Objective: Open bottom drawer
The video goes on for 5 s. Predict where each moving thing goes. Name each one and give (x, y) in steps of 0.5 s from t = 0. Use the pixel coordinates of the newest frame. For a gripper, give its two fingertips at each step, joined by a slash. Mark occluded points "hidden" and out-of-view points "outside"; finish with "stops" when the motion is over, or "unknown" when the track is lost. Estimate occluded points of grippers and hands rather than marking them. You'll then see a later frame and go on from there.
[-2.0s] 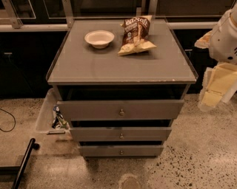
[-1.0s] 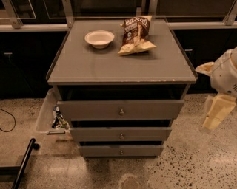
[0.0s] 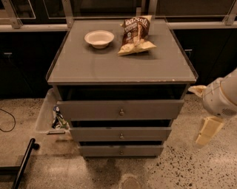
robot gripper: (188, 89)/(198, 146) (182, 107)/(191, 160) (178, 116)/(188, 166) (177, 122)/(185, 169) (174, 130)/(178, 171) (171, 132)/(176, 171) (167, 134)/(175, 172) (162, 137)/(168, 173) (153, 142)/(160, 177) (148, 144)/(155, 178) (145, 144)/(152, 178)

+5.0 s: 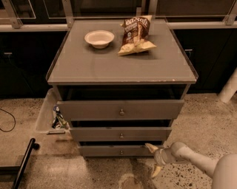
robot gripper: (145, 144)/(152, 178) (145, 144)/(151, 177) (143, 144)/(150, 176) (142, 143)/(149, 173) (144, 142)/(149, 171) (146, 141)/(149, 169) (147, 142)/(149, 168) (145, 142)/(146, 162) (144, 144)/(144, 155) stops

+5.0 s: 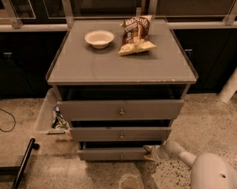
gray wooden drawer with knob: (121, 151) (121, 152) (121, 155) (121, 158) (121, 160) (121, 161) (121, 162) (121, 165) (121, 167) stops
robot gripper: (143, 147)/(144, 157) (144, 149)/(144, 159) (144, 154)/(145, 164) (146, 160)/(147, 171) (146, 164)/(147, 174) (146, 166)/(148, 177) (146, 168)/(148, 179) (147, 172)/(149, 183) (148, 177)/(150, 187) (149, 180)/(150, 188) (149, 180)/(150, 188)

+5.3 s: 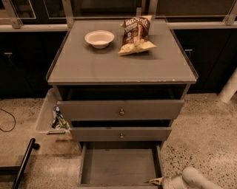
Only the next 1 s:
robot gripper: (149, 181)/(150, 188) (150, 174)/(153, 188) (150, 169)/(156, 188)

